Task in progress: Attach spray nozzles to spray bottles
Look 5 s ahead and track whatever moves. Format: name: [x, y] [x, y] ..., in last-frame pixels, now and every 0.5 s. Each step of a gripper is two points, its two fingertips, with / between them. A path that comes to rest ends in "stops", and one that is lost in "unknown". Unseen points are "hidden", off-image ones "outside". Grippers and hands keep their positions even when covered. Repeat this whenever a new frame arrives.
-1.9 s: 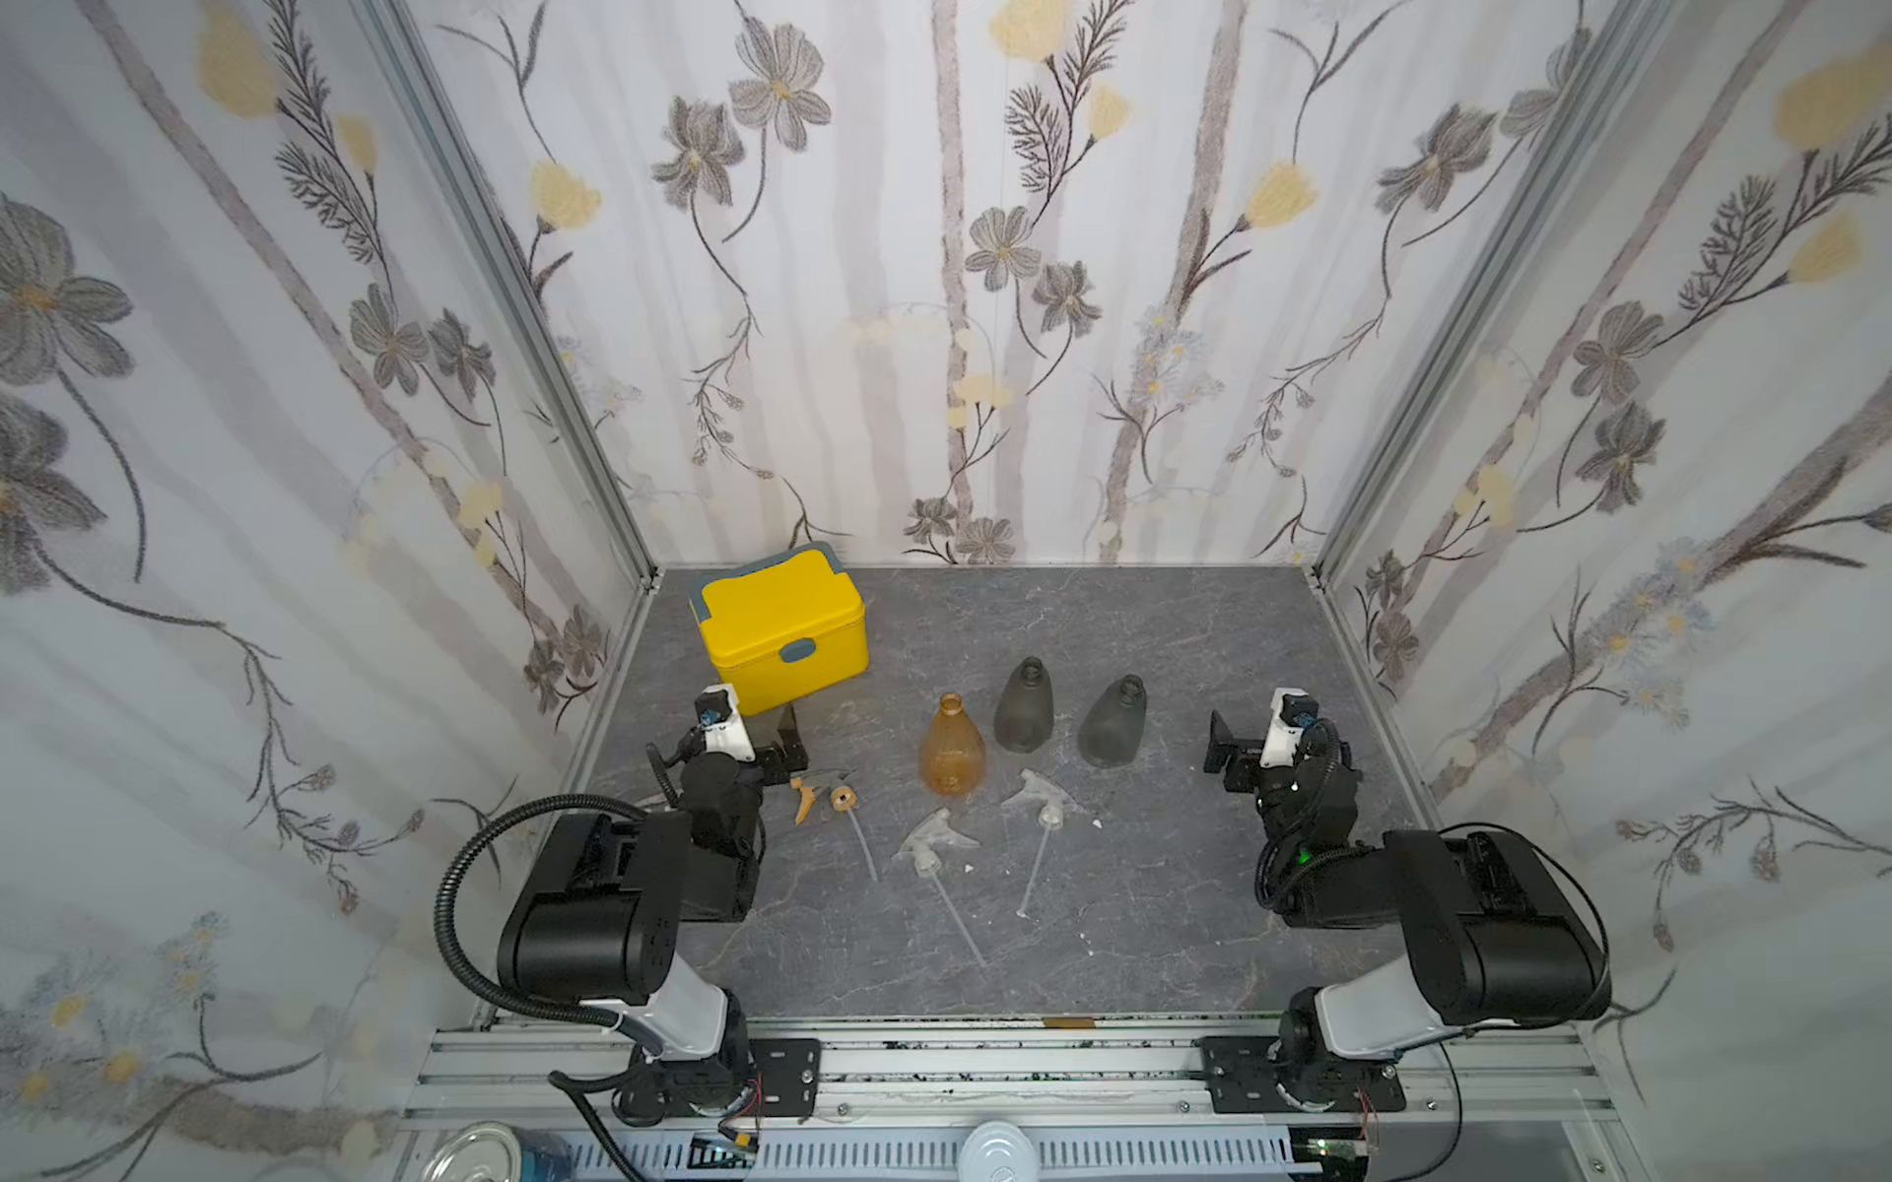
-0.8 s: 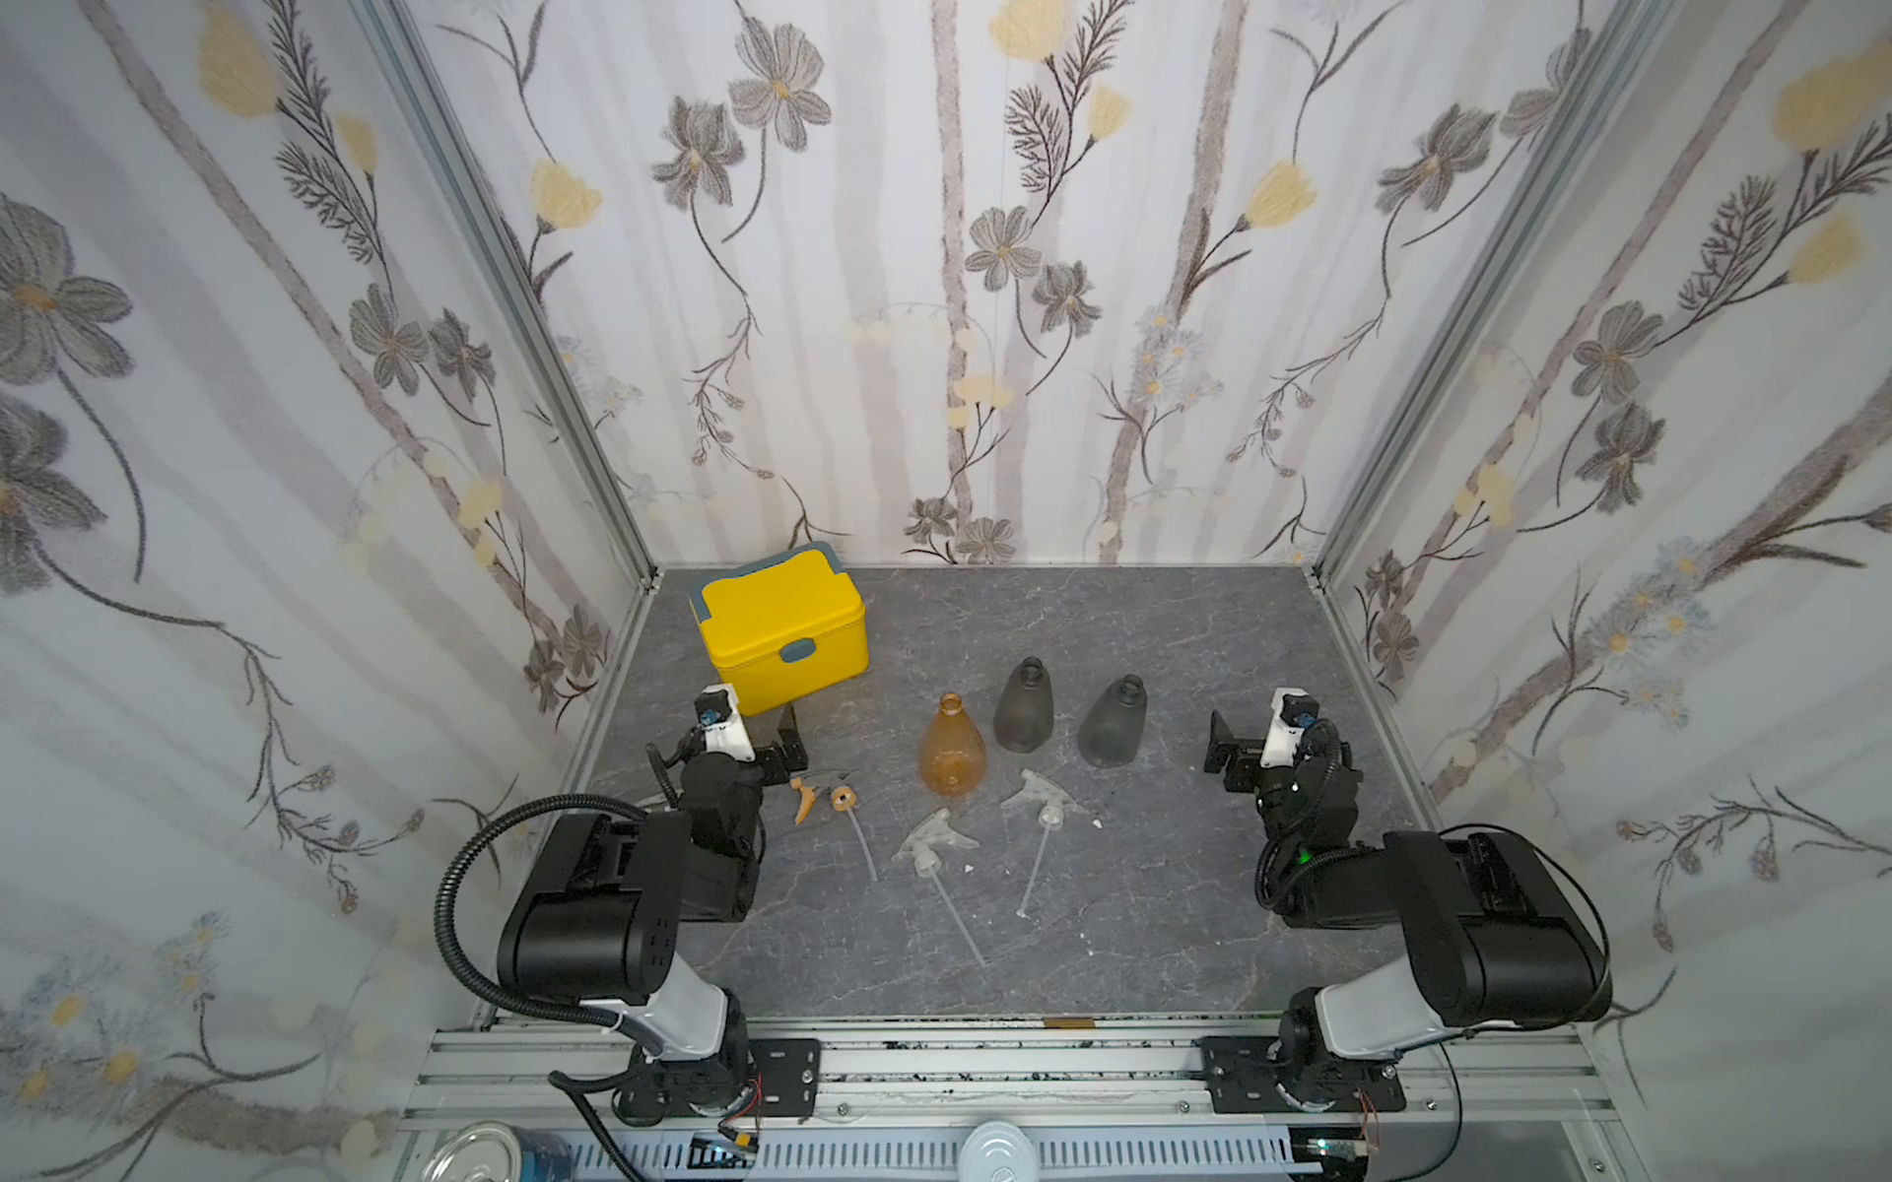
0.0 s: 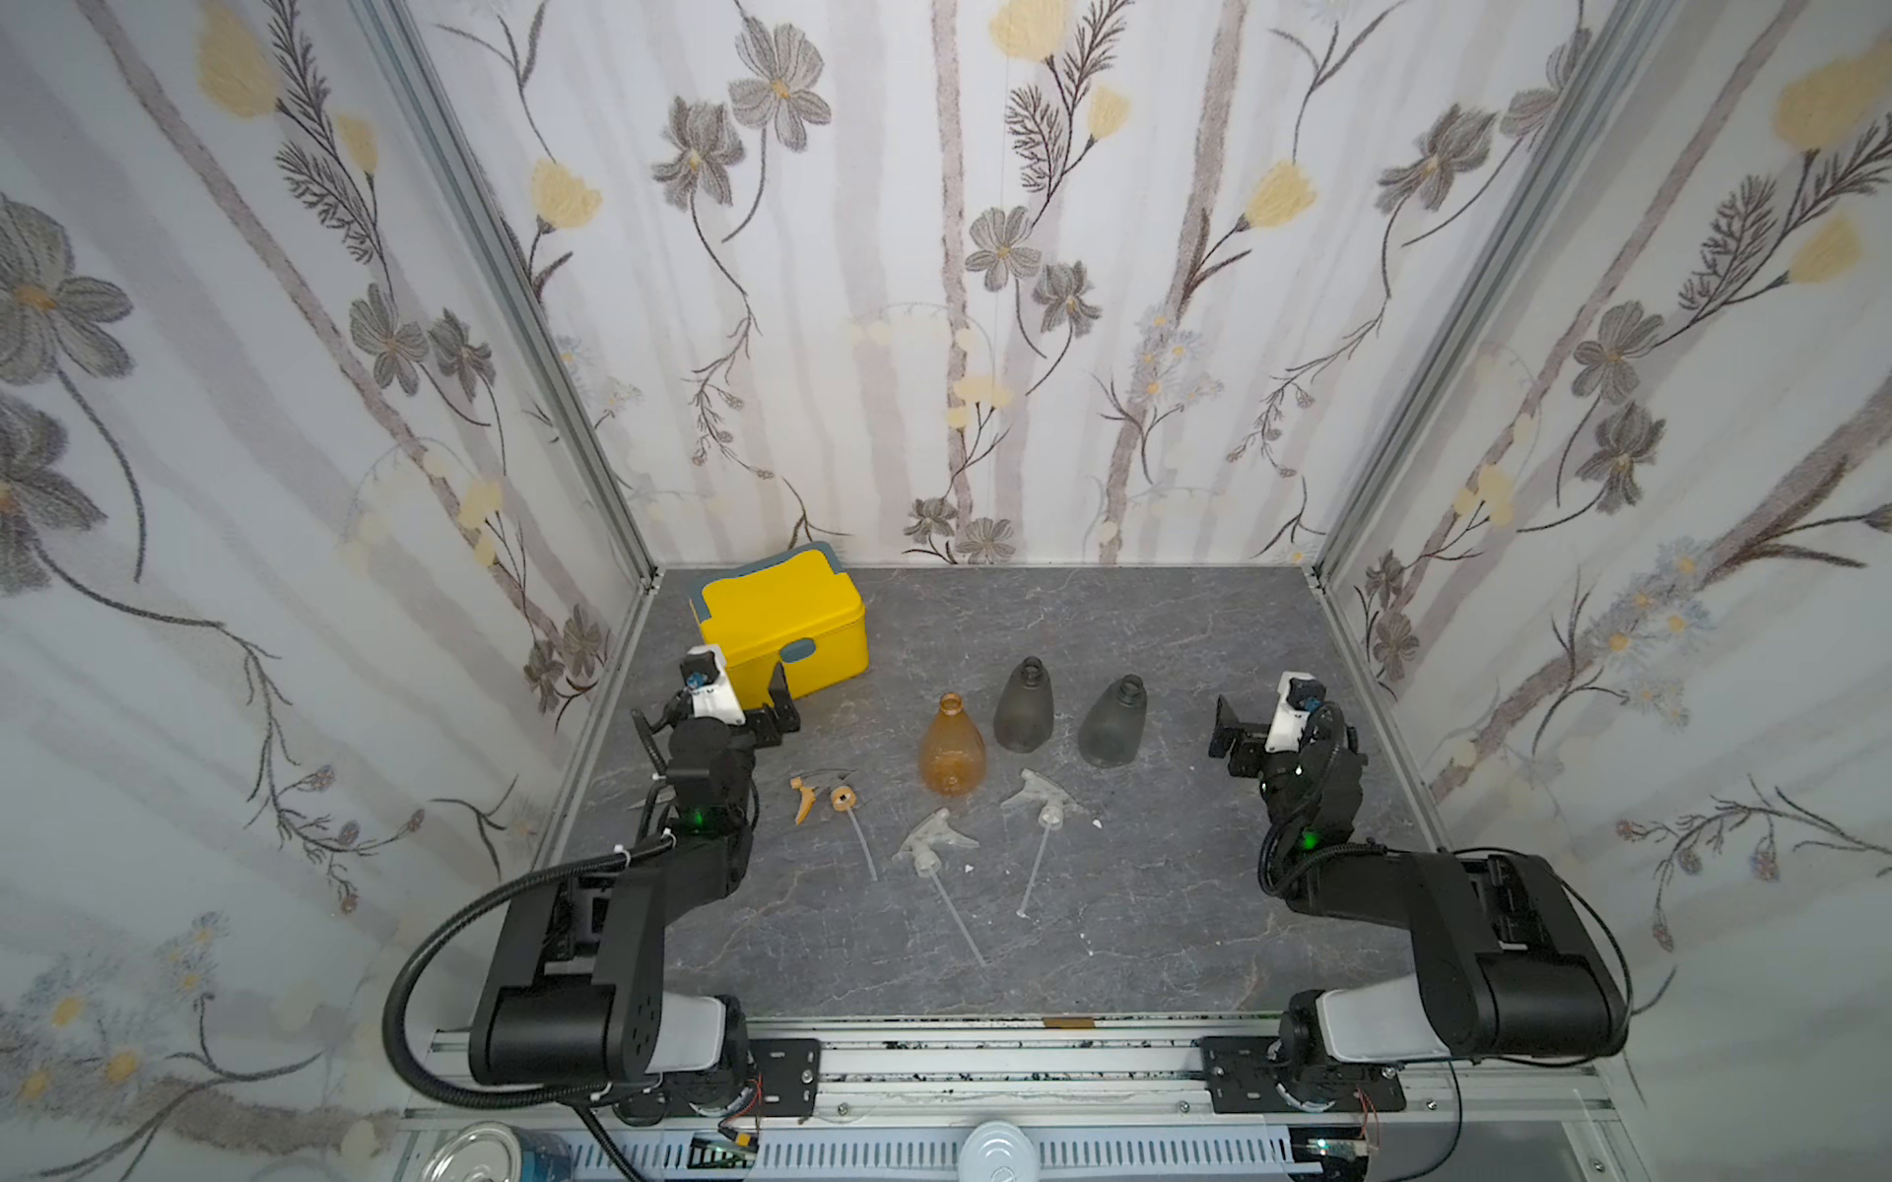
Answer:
gray translucent spray bottle: [1112, 721] [1112, 721] [1112, 721] [1112, 721] [1112, 721] [1112, 721] [1113, 708] [1114, 684] [1101, 683] [1064, 694] [1047, 702]
robot's left gripper: [701, 675]/[776, 663] [669, 561]/[737, 535] [770, 585]/[817, 551] [915, 615]/[968, 602] [939, 637]/[985, 634] [939, 636]/[986, 636] [933, 633]/[982, 634] [932, 627]/[993, 644] [1001, 675]/[1054, 747] [1008, 684]/[1057, 759] [1015, 696]/[1059, 762]
robot's right gripper: [1223, 695]/[1296, 701] [1247, 596]/[1315, 619] [1160, 643]/[1213, 646] [1111, 677]/[1167, 671] [1099, 698]/[1149, 691] [1096, 698]/[1140, 692] [1096, 699]/[1134, 693] [1104, 659]/[1145, 653] [1090, 649]/[1130, 637] [1049, 674]/[1083, 659] [1038, 689]/[1068, 673]

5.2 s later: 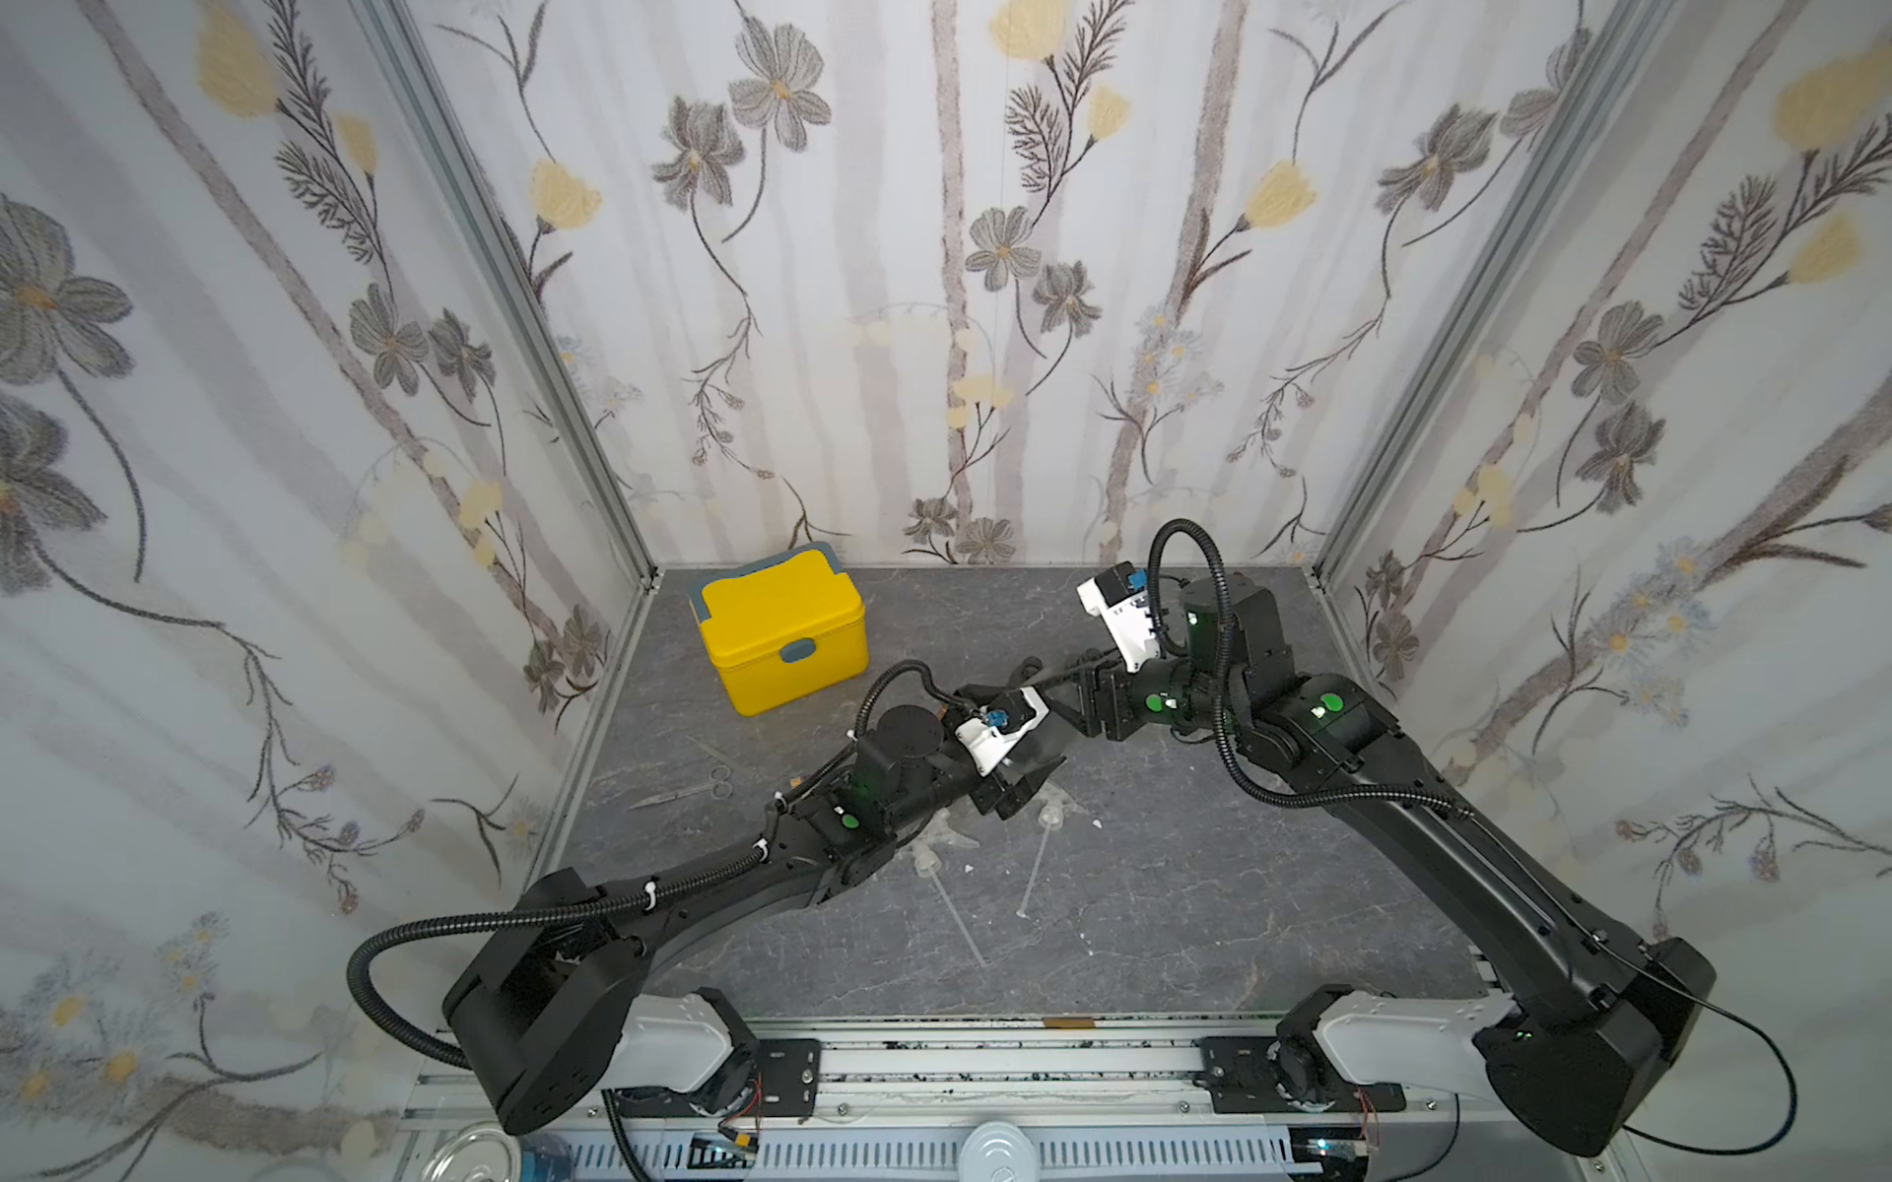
gray translucent spray bottle: [1041, 706] [1016, 682] [992, 658] [968, 648] [957, 650] [957, 651] [961, 653] [963, 653] [971, 655] [983, 664] [994, 675]
clear white spray nozzle: [1044, 810] [1044, 810] [1044, 810] [1044, 810] [1044, 810] [1045, 809] [1048, 807] [1057, 806] [1078, 793] [1112, 727] [1141, 601]
robot's left gripper: [1018, 695]/[1060, 757] [1021, 695]/[1057, 748] [984, 657]/[1035, 703] [944, 638]/[1004, 681] [946, 641]/[1007, 684] [948, 642]/[1008, 686] [951, 644]/[1011, 690] [952, 645]/[1012, 692] [957, 649]/[1016, 696] [966, 657]/[1023, 704] [977, 666]/[1032, 715]
robot's right gripper: [1035, 690]/[1065, 674] [1029, 691]/[1067, 671] [1129, 636]/[1170, 626] [1115, 703]/[1147, 704] [1052, 792]/[1081, 796] [1047, 801]/[1070, 809] [1042, 805]/[1064, 813] [1056, 802]/[1075, 807] [1062, 786]/[1080, 790] [1126, 732]/[1144, 730] [1168, 617]/[1190, 611]

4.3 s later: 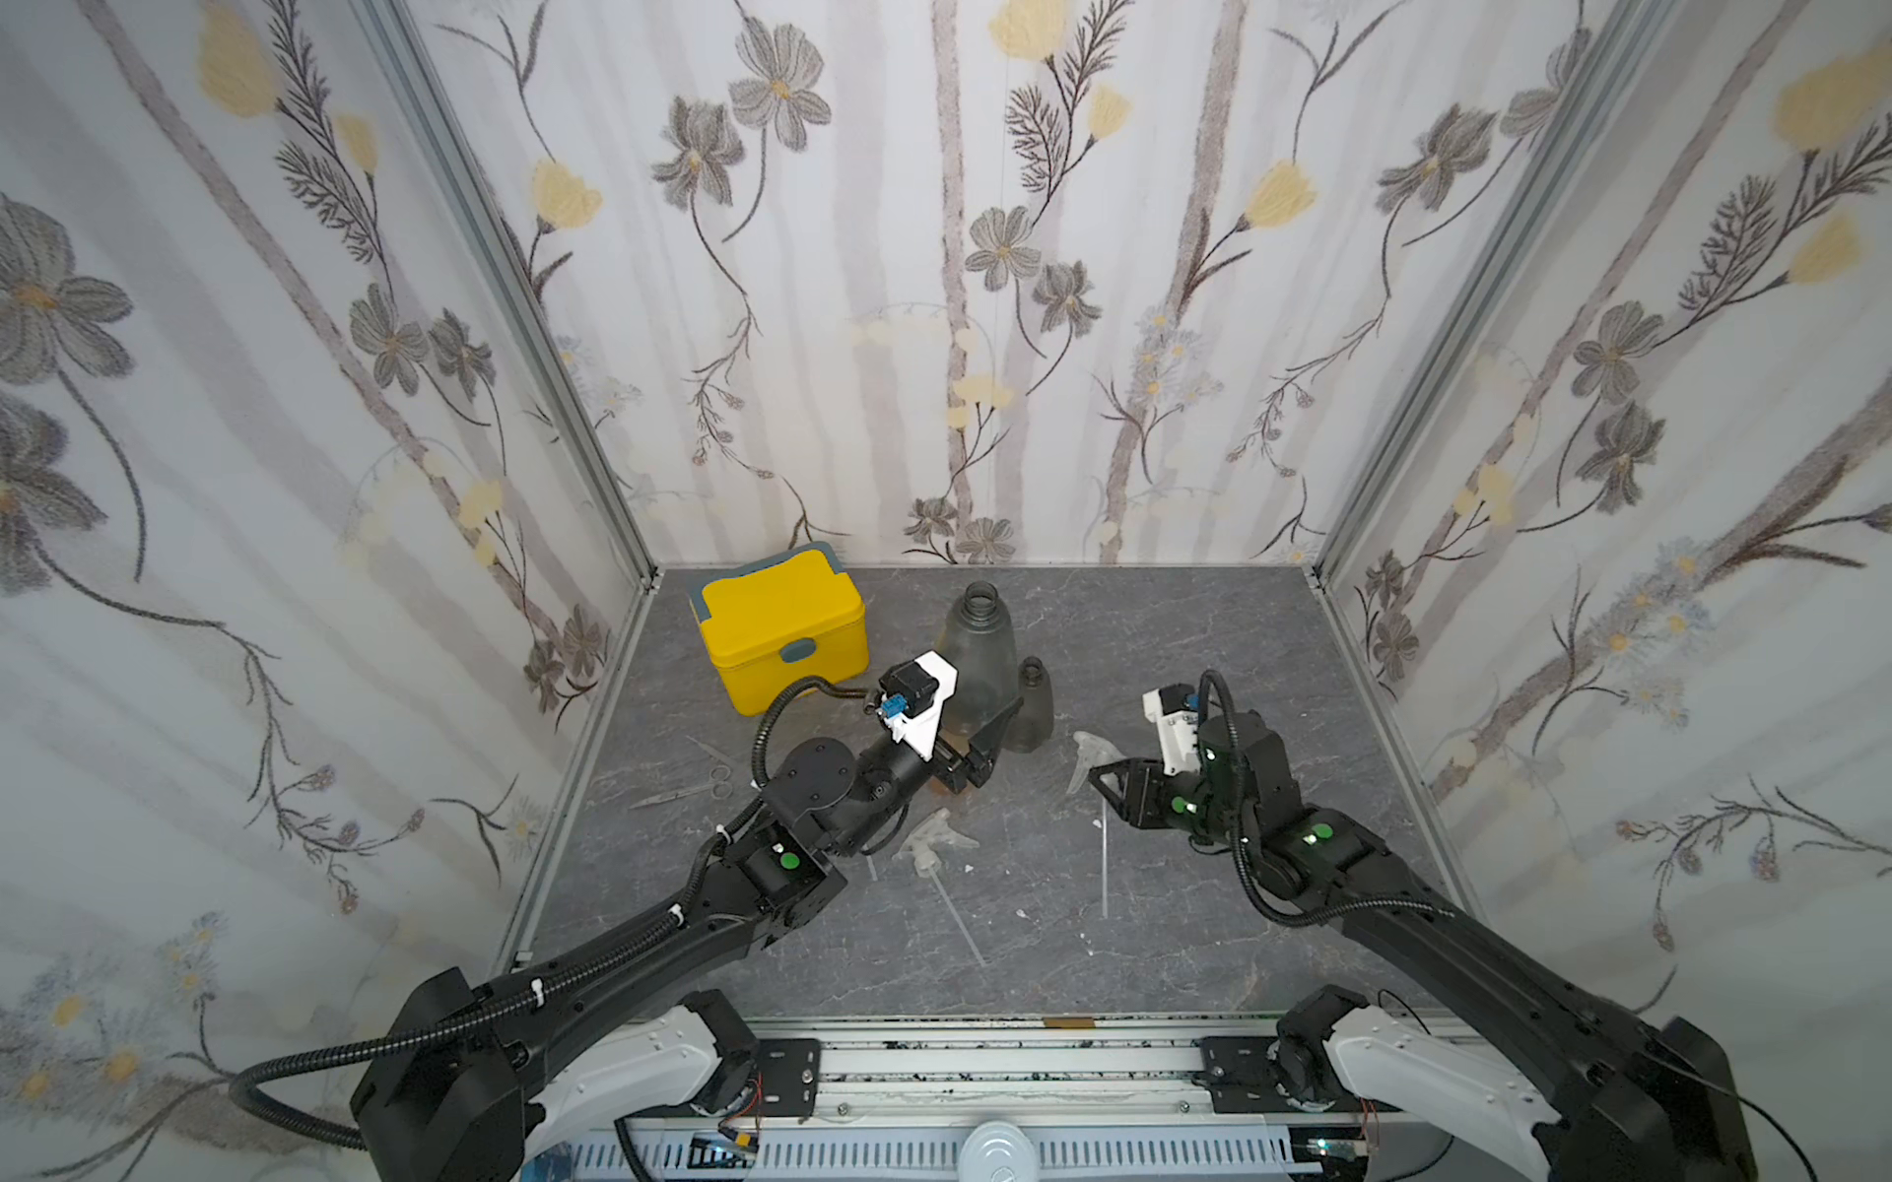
gray translucent spray bottle: [979, 659] [990, 670] [1001, 682] [1011, 691] [1011, 694] stops
clear white spray nozzle: [1100, 777] [1129, 651] [1159, 525] [1159, 417] [1085, 458] [1061, 505] [1046, 540] [1032, 574] [1030, 592] stops
robot's left gripper: [961, 652]/[1019, 699] [976, 665]/[1031, 714] [982, 669]/[1036, 720] [995, 679]/[1046, 731] [997, 681]/[1049, 733] [998, 681]/[1050, 734] stops
robot's right gripper: [1093, 773]/[1110, 774] [1154, 666]/[1174, 662] [1172, 534]/[1192, 523] [1141, 460]/[1158, 441] [1074, 500]/[1091, 479] [1047, 544]/[1064, 523] [1019, 621]/[1036, 600] [1014, 626]/[1030, 606] stops

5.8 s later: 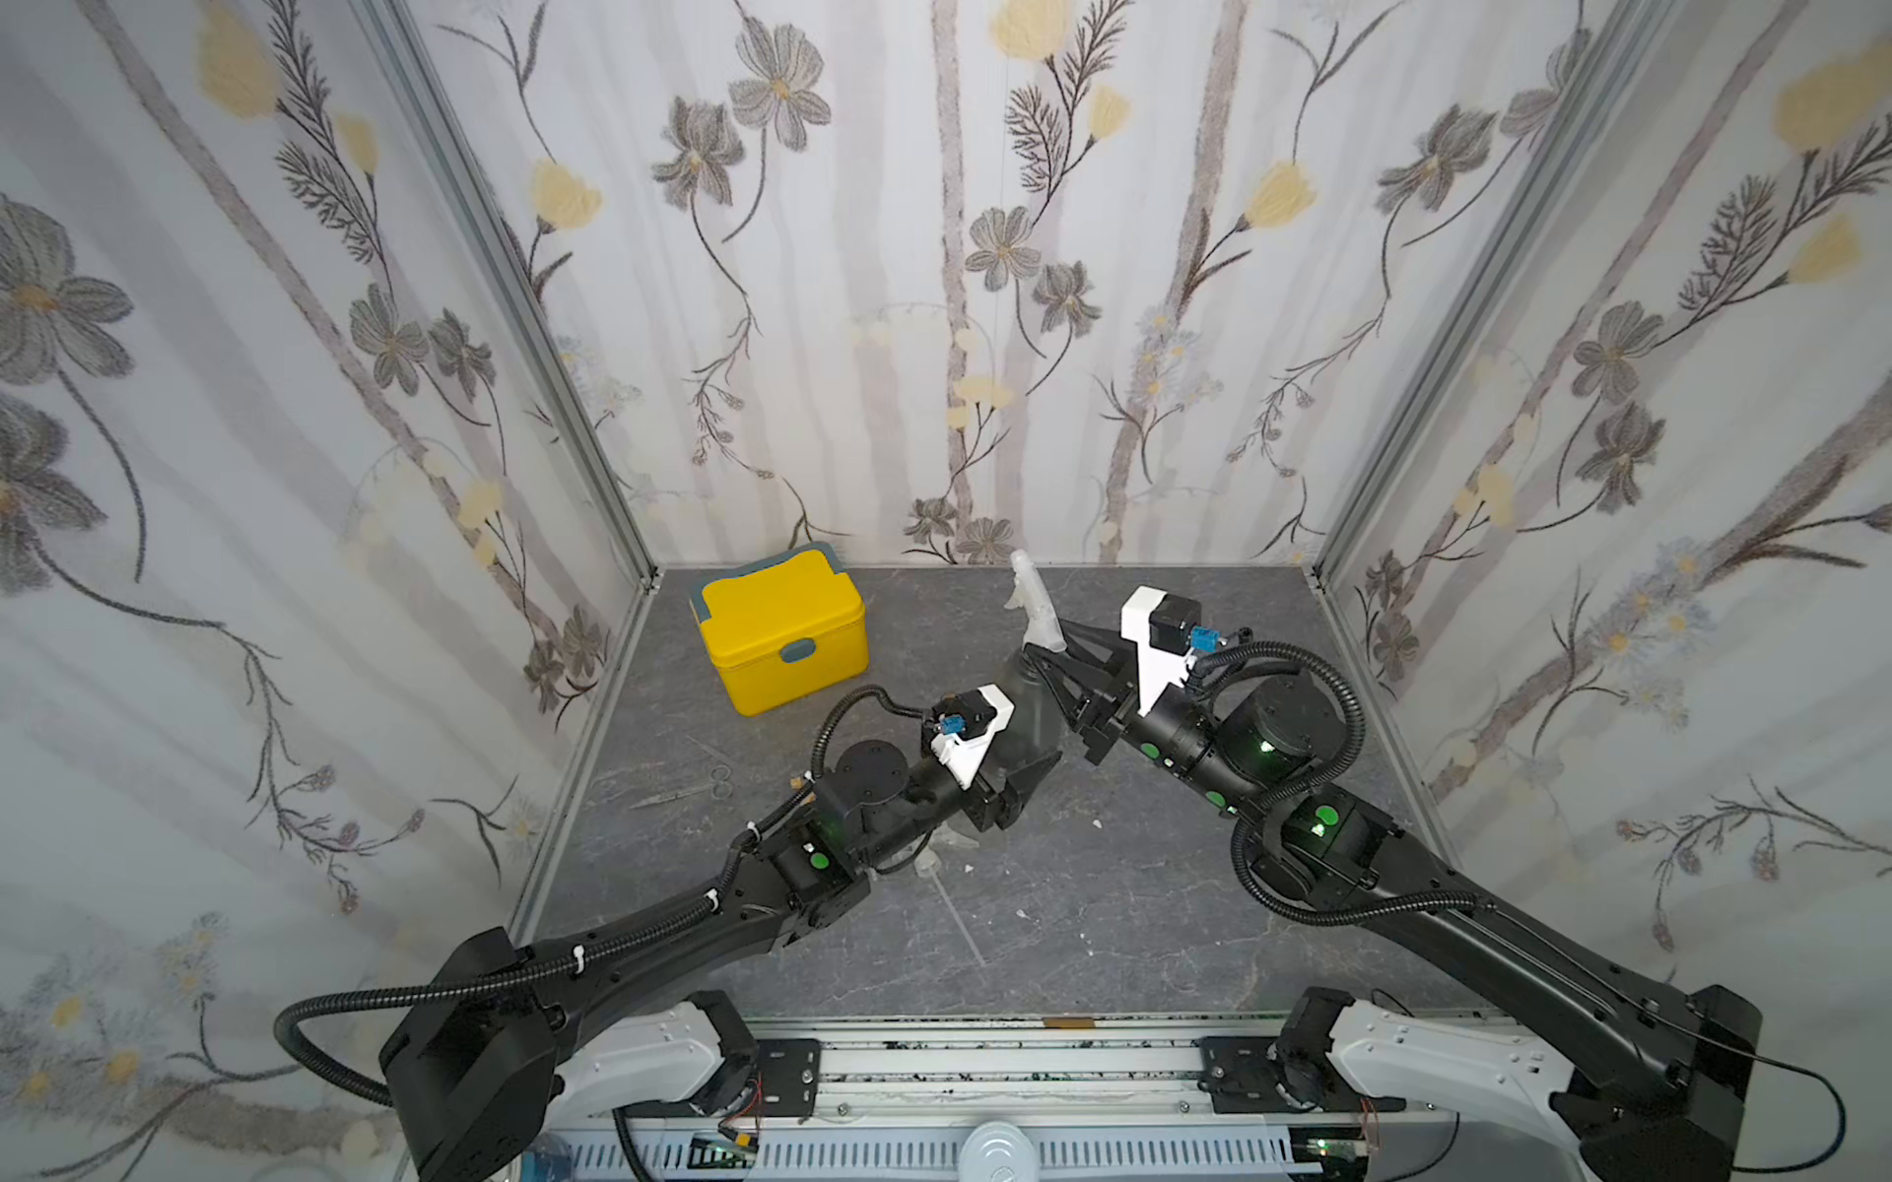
robot's right gripper: [1025, 649]/[1043, 629] [1033, 653]/[1051, 632] [1028, 665]/[1050, 640] [1043, 712]/[1083, 665] [1034, 597]/[1084, 565] [1001, 585]/[1035, 567] [1018, 594]/[1033, 586] [1028, 607]/[1040, 599] [1017, 623]/[1039, 613] [1015, 623]/[1049, 606] [1023, 638]/[1071, 609]

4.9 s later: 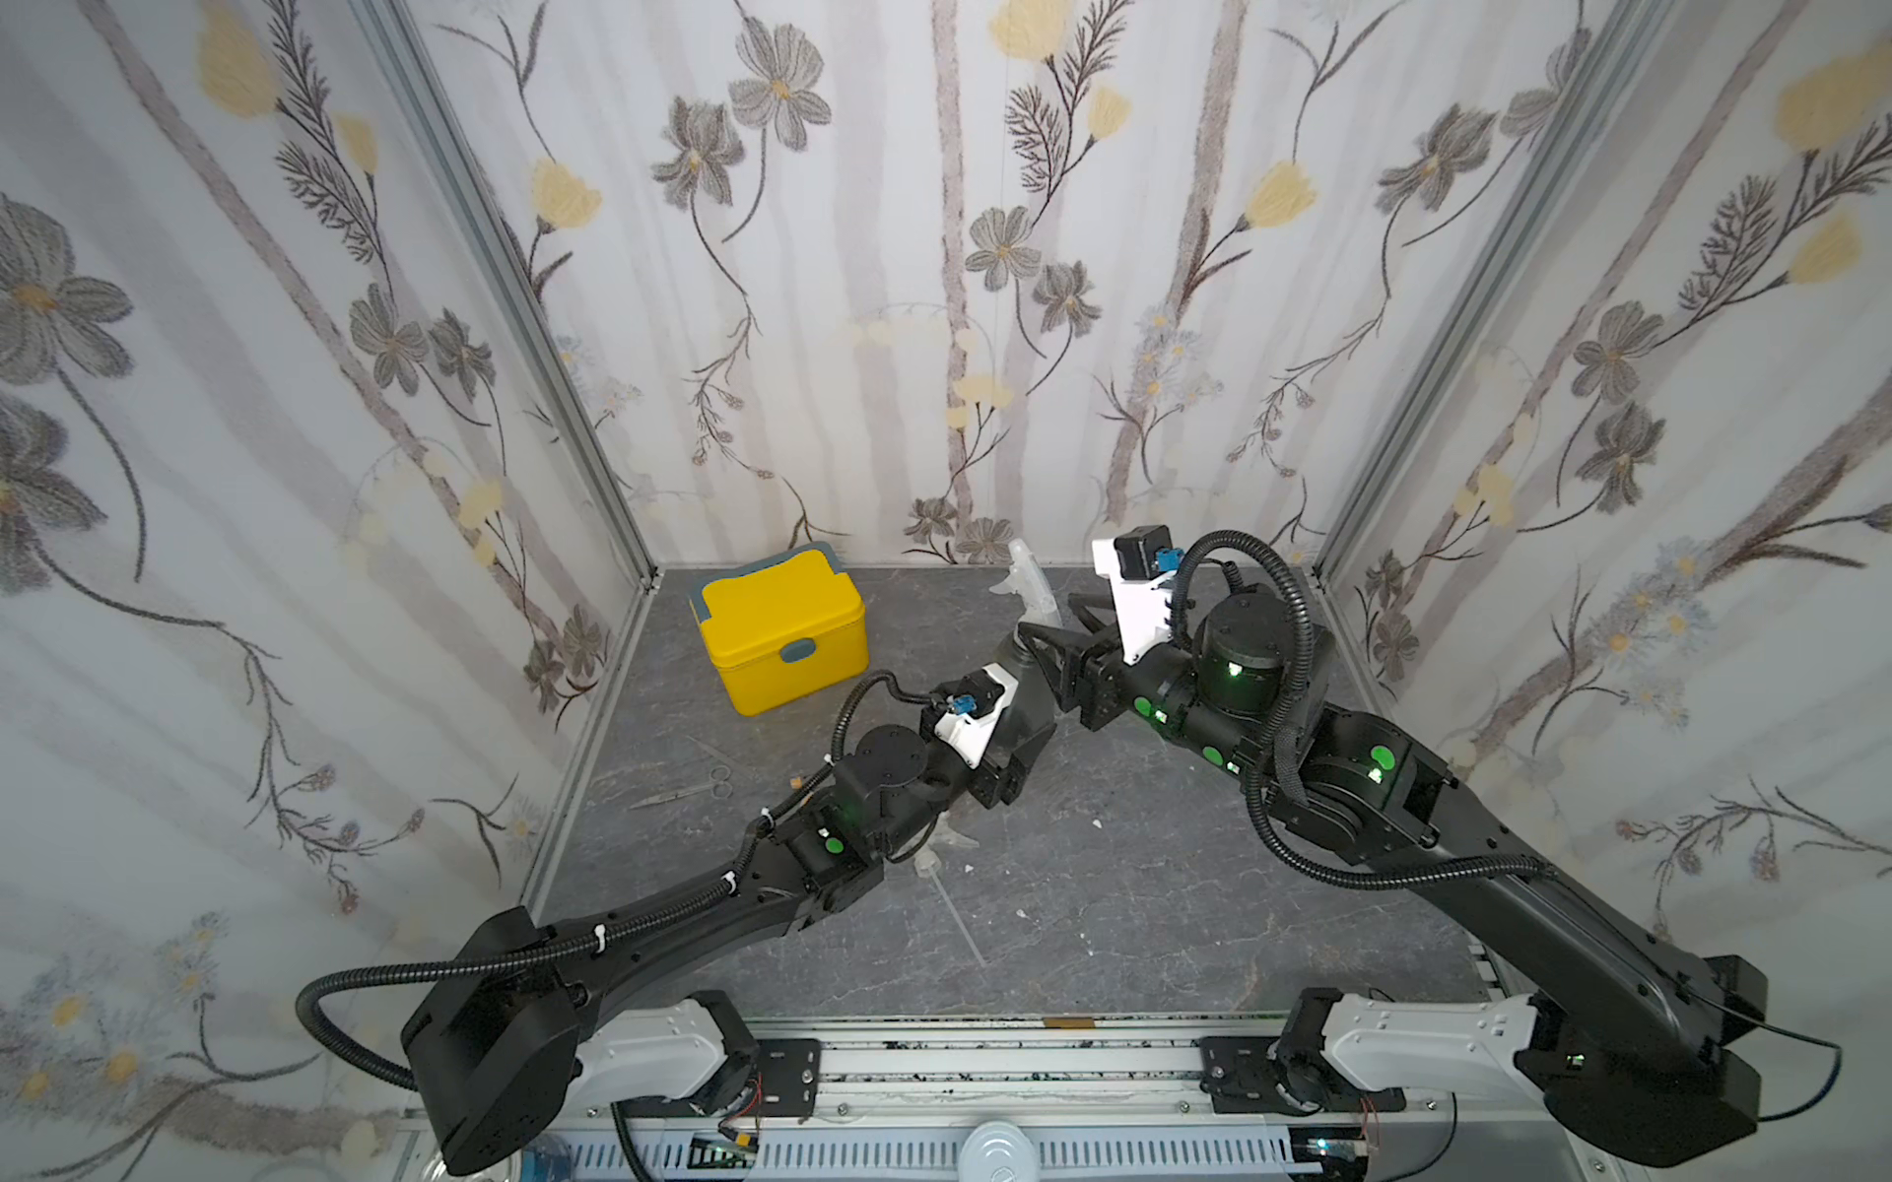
robot's right gripper: [1022, 627]/[1068, 602] [1041, 670]/[1085, 638] [1047, 641]/[1088, 615] [1041, 639]/[1079, 614] [1047, 646]/[1083, 618] [1031, 644]/[1065, 618] [1009, 664]/[1044, 637] [1024, 667]/[1062, 638] [1009, 660]/[1044, 632] [1010, 674]/[1043, 645] [988, 727]/[1014, 695]

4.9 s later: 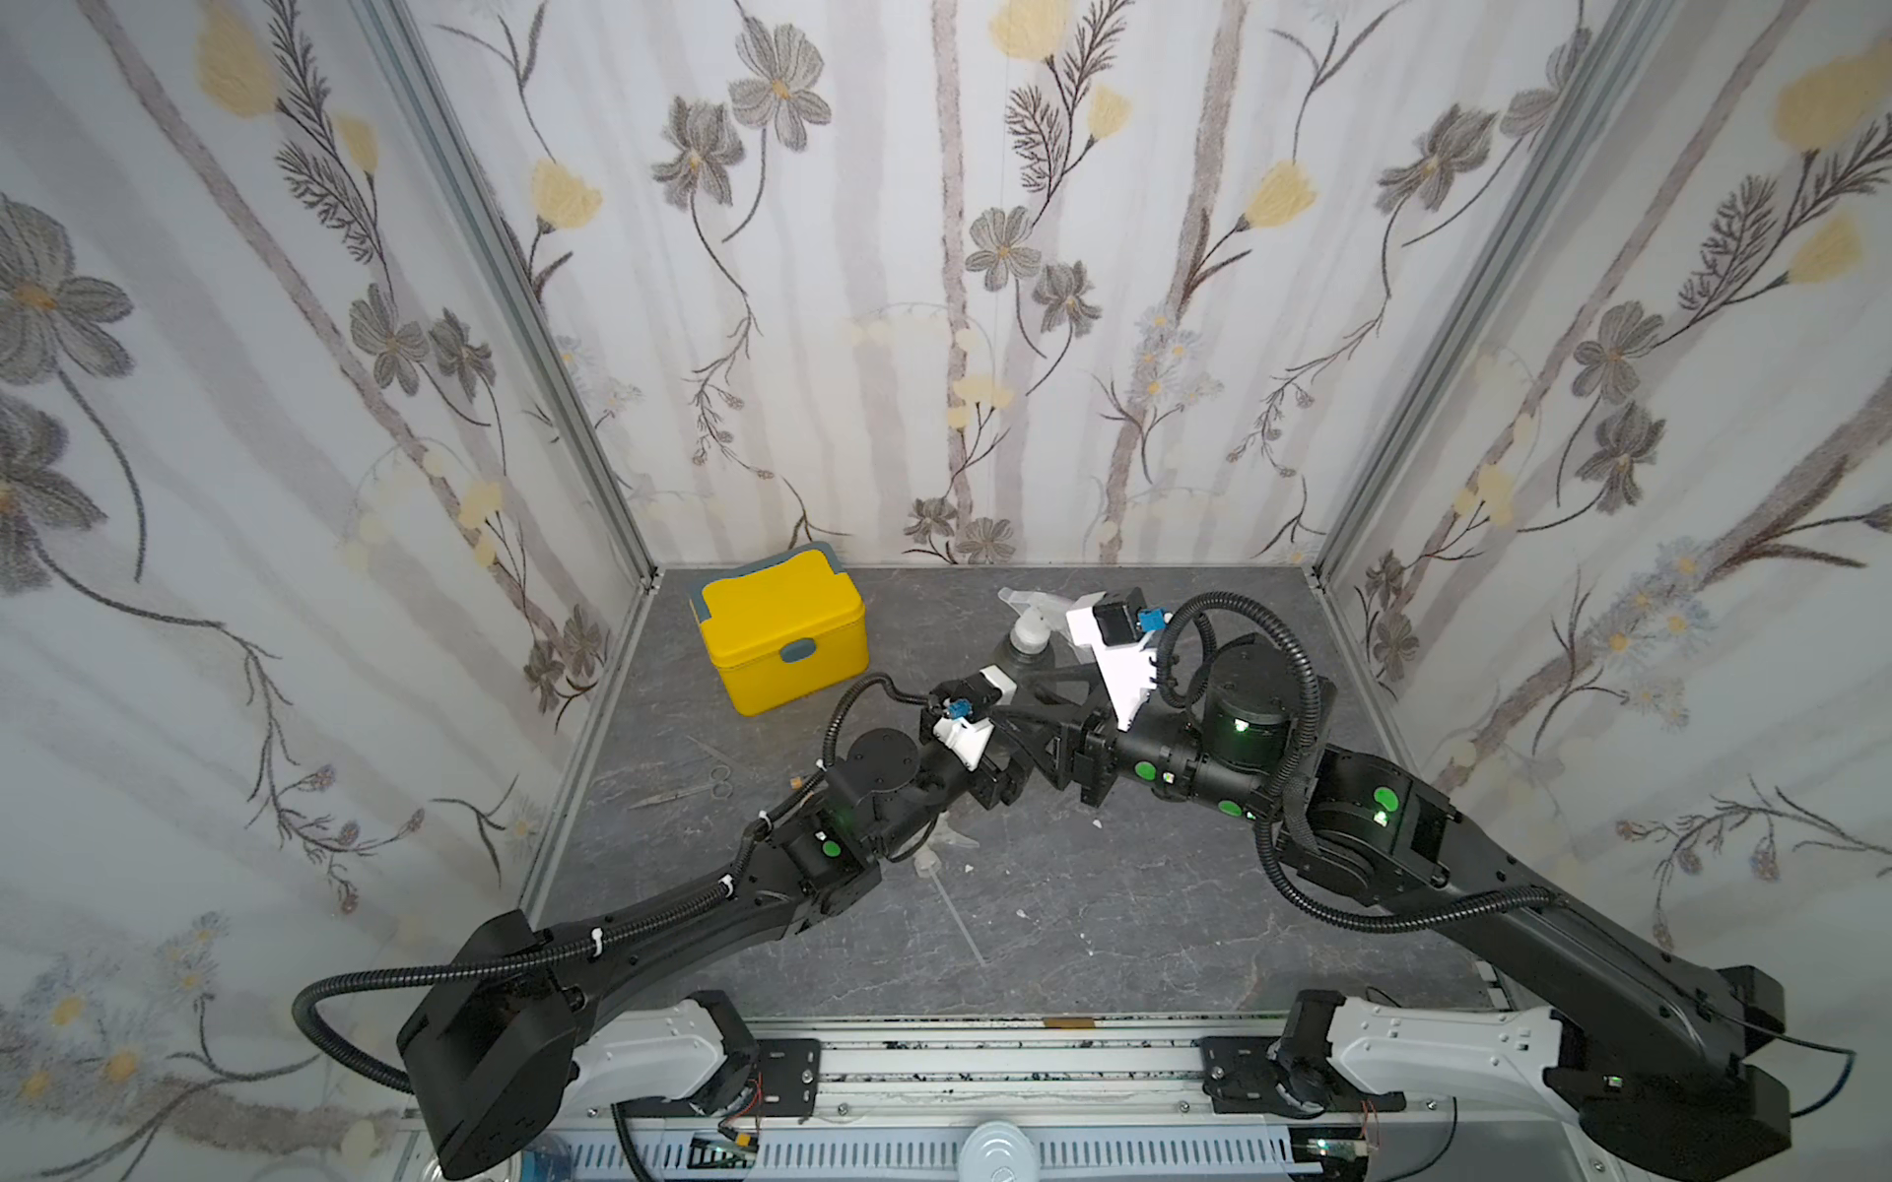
robot's right gripper: [991, 713]/[1019, 683] [1070, 712]/[1078, 703] [1155, 607]/[1173, 598] [1057, 660]/[1068, 642] [1049, 658]/[1062, 640] [1027, 656]/[1043, 635] [1020, 654]/[1034, 638] [1007, 646]/[1031, 637] [996, 655]/[1042, 638] [1027, 706]/[1077, 671] [1078, 674]/[1117, 629]

